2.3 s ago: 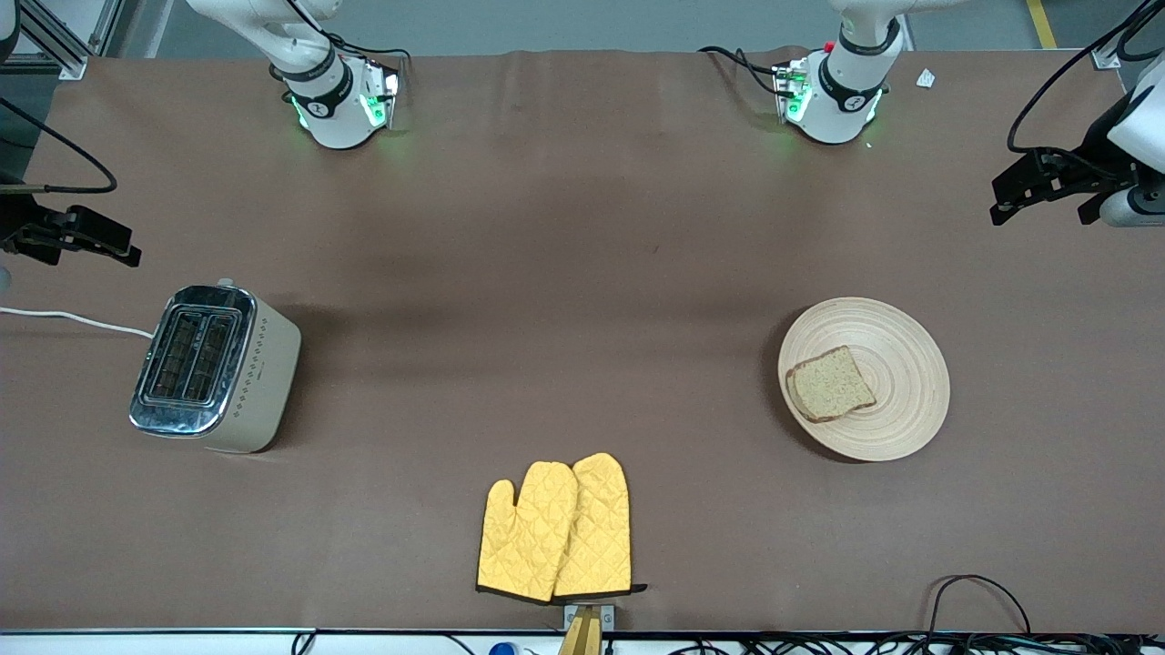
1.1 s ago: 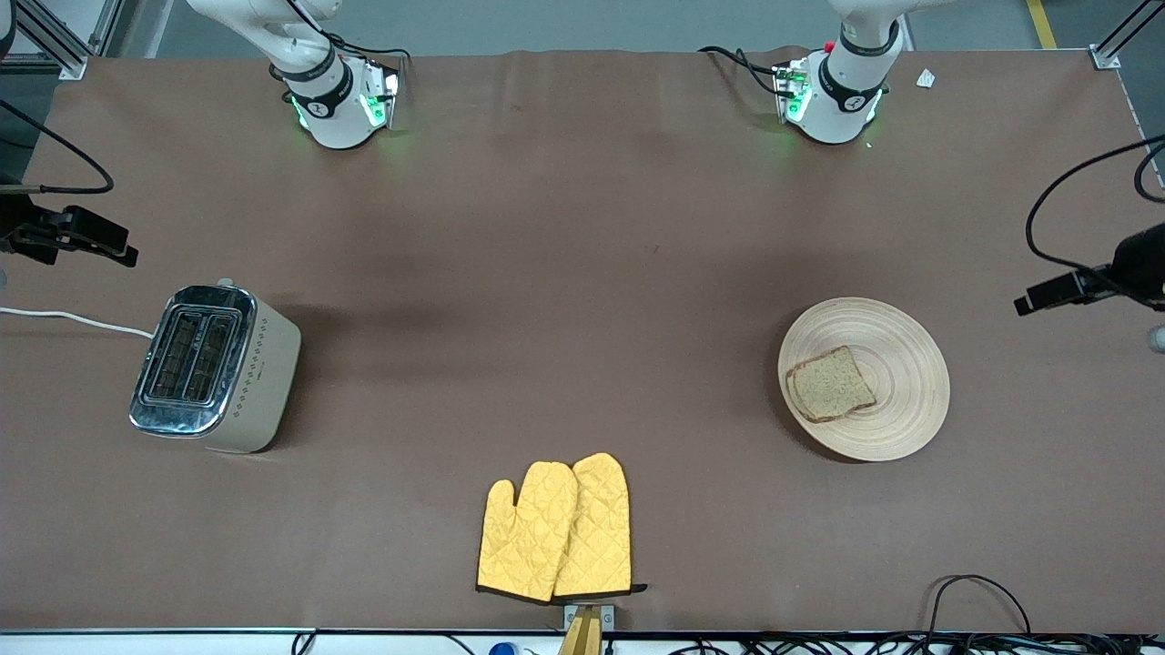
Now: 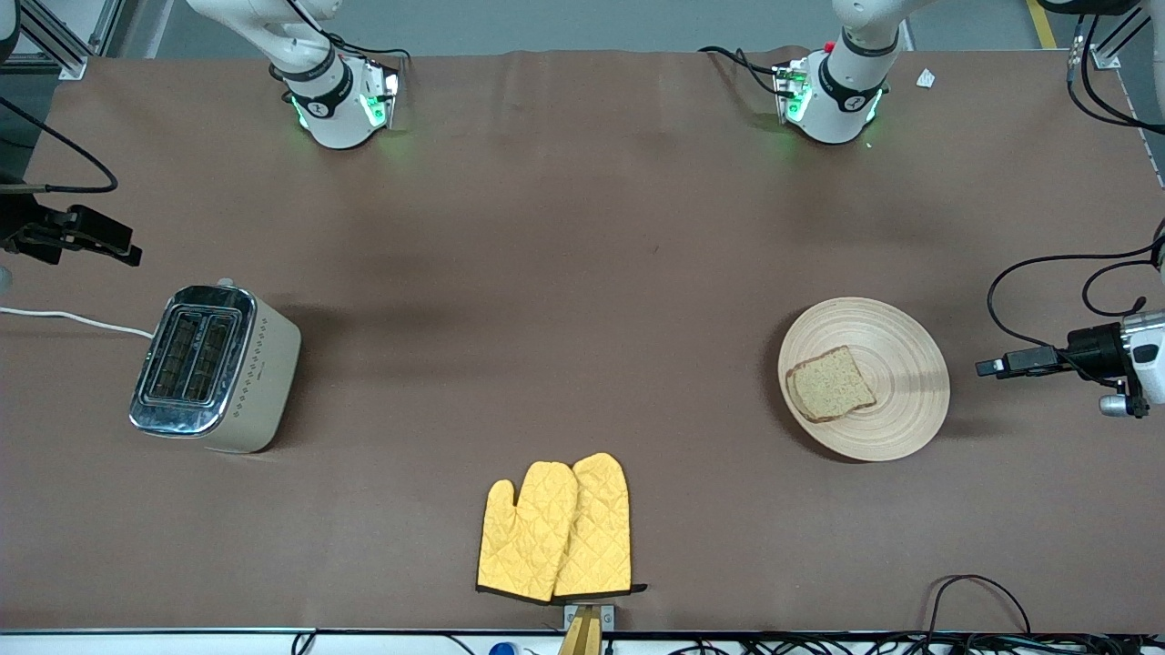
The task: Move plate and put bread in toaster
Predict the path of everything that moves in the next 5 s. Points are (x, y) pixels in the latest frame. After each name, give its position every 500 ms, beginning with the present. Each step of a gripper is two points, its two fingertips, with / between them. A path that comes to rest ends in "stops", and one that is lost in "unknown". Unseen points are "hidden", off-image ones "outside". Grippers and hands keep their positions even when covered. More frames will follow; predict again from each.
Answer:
round wooden plate: (865, 378) (865, 378) (865, 378) (865, 378) (865, 378) (864, 378) (854, 377) (823, 372) (764, 356) (708, 341) (657, 331)
slice of bread: (830, 384) (830, 384) (830, 384) (830, 384) (830, 384) (829, 384) (817, 380) (784, 373) (724, 355) (669, 340) (619, 331)
robot's left gripper: (980, 370)/(997, 374) (954, 377)/(964, 380) (943, 375)/(952, 380) (938, 377)/(944, 382) (934, 379)/(937, 383) (934, 380)/(935, 382) (936, 384)/(937, 385) (900, 387)/(901, 389) (843, 378)/(843, 380) (779, 369)/(779, 370) (724, 361)/(726, 362)
robot's right gripper: (63, 258)/(137, 259) (63, 258)/(137, 259) (63, 258)/(137, 259) (64, 258)/(138, 259) (72, 257)/(146, 257) (130, 279)/(193, 276) (185, 304)/(245, 303) (221, 322)/(277, 323) (234, 334)/(289, 336) (275, 353)/(327, 355) (325, 372)/(375, 374)

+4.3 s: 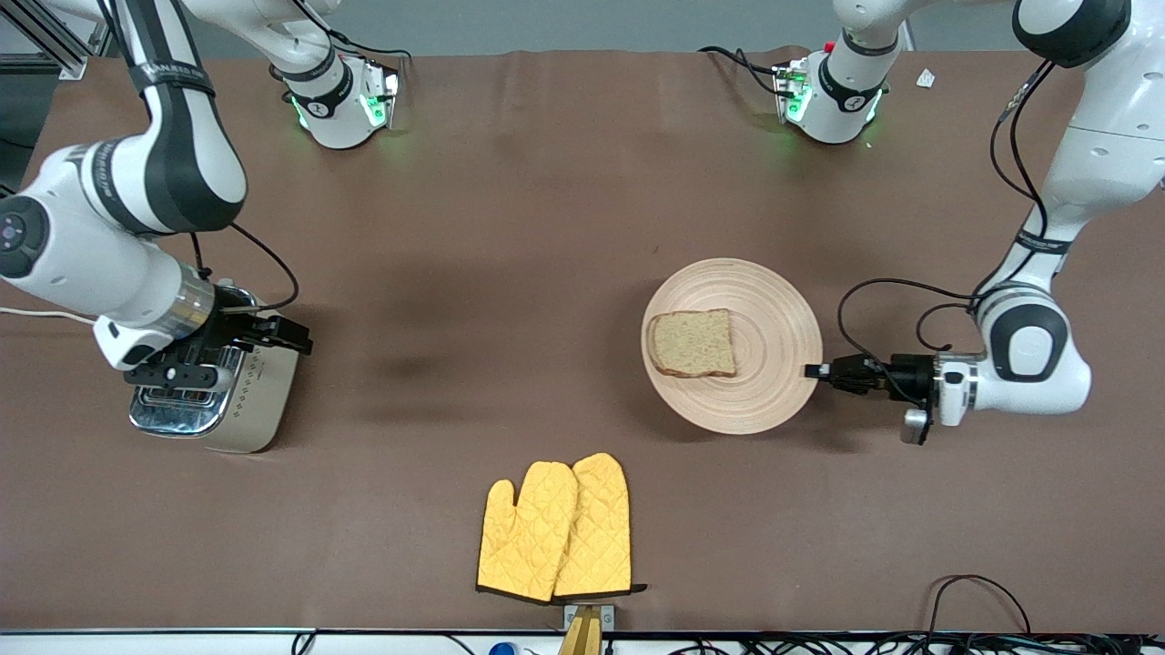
round wooden plate: (732, 346) (680, 336) (629, 326) (602, 322) (590, 322) (577, 322) stops
slice of bread: (692, 344) (642, 335) (592, 326) (567, 322) (555, 322) (544, 322) stops
robot's left gripper: (808, 371)/(809, 373) (749, 365)/(750, 366) (700, 348)/(702, 349) (654, 341)/(656, 343) (642, 339)/(644, 340) (643, 344)/(651, 355) (699, 395)/(711, 403) (765, 437)/(781, 436) (804, 435)/(823, 429) (830, 422)/(862, 406) (885, 382)/(940, 369)
robot's right gripper: (253, 346)/(306, 348) (301, 366)/(353, 367) (360, 366)/(408, 374) (426, 335)/(476, 342) (454, 317)/(502, 327) (467, 313)/(509, 321) (473, 314)/(508, 321) (486, 314)/(517, 319) (491, 315)/(516, 320) (495, 317)/(516, 322) (502, 321)/(510, 322)

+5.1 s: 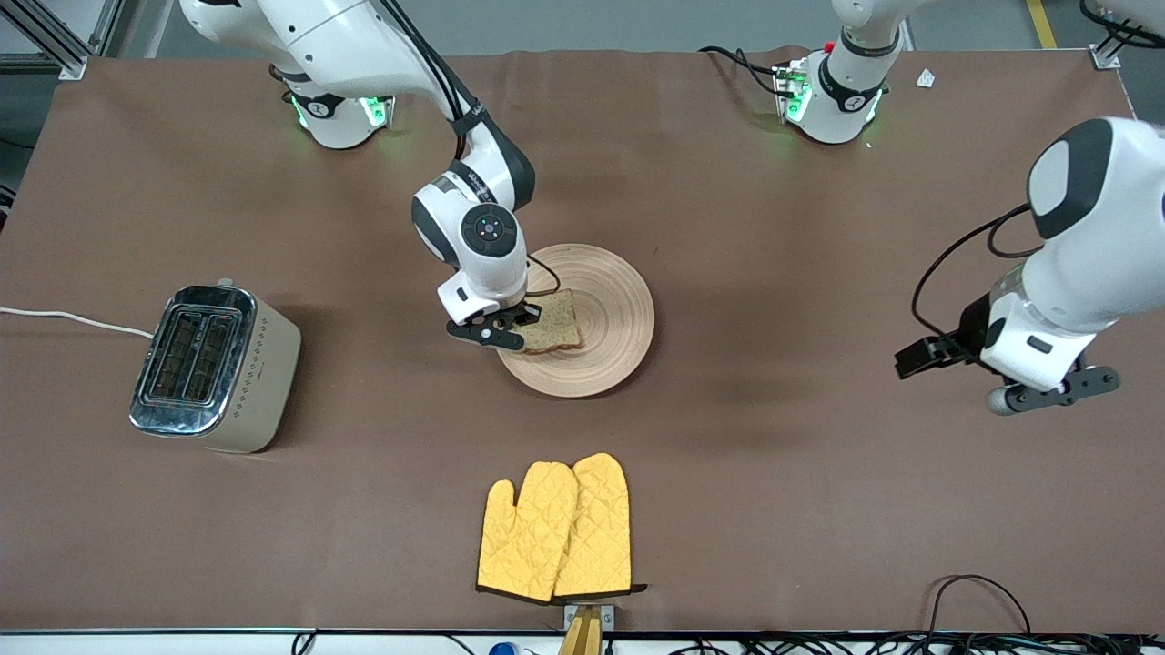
slice of bread: (542, 322) (541, 322) (529, 316) (502, 301) (358, 313) (251, 327) hidden (158, 341) (161, 346) (170, 352) (184, 359)
robot's left gripper: (900, 372)/(959, 359) (984, 348)/(1052, 328) (1022, 291)/(1095, 268) (1011, 252)/(1085, 237) (973, 218)/(1048, 210) (975, 213)/(1052, 212) (974, 215)/(1051, 214) (989, 216)/(1066, 214) (994, 216)/(1073, 213) (999, 216)/(1078, 213) (1003, 217)/(1082, 213)
robot's right gripper: (502, 322)/(509, 323) (504, 323)/(505, 323) (501, 312)/(502, 312) (474, 278)/(476, 278) (323, 279)/(325, 279) (189, 296)/(191, 297) (148, 319)/(150, 320) (143, 322)/(146, 323) (147, 326)/(149, 326) (152, 336)/(154, 336) (161, 345)/(169, 347)

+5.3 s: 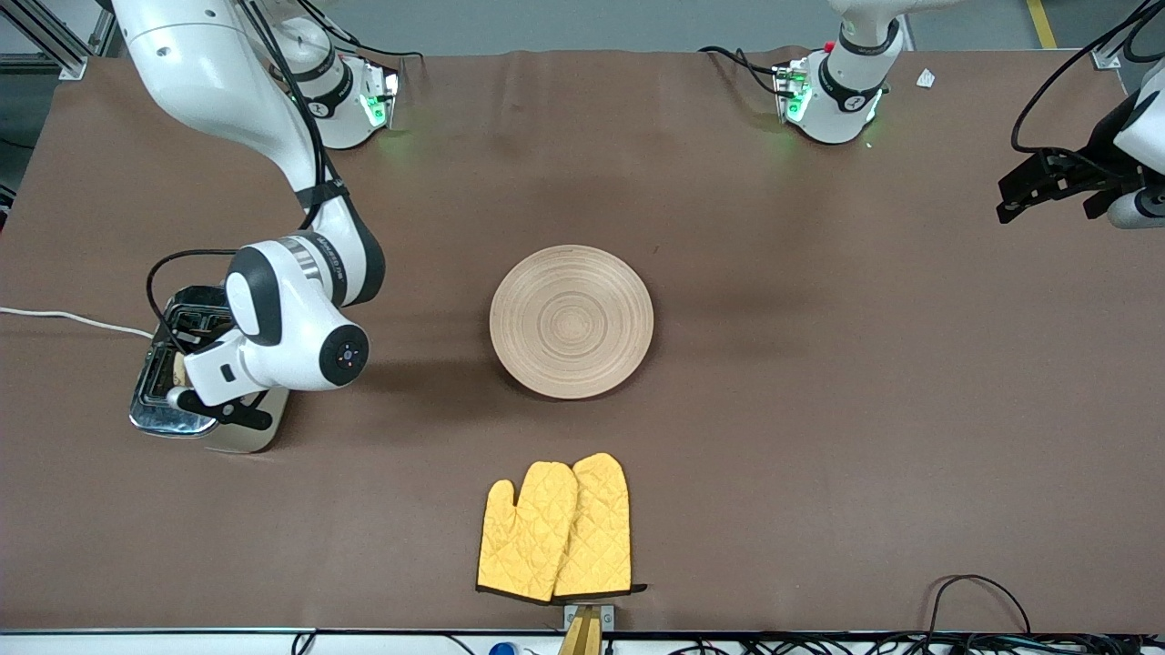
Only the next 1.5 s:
robot's right gripper: (162, 341)/(200, 354) (194, 320)/(258, 347) (128, 294)/(193, 319) (33, 271)/(103, 284)

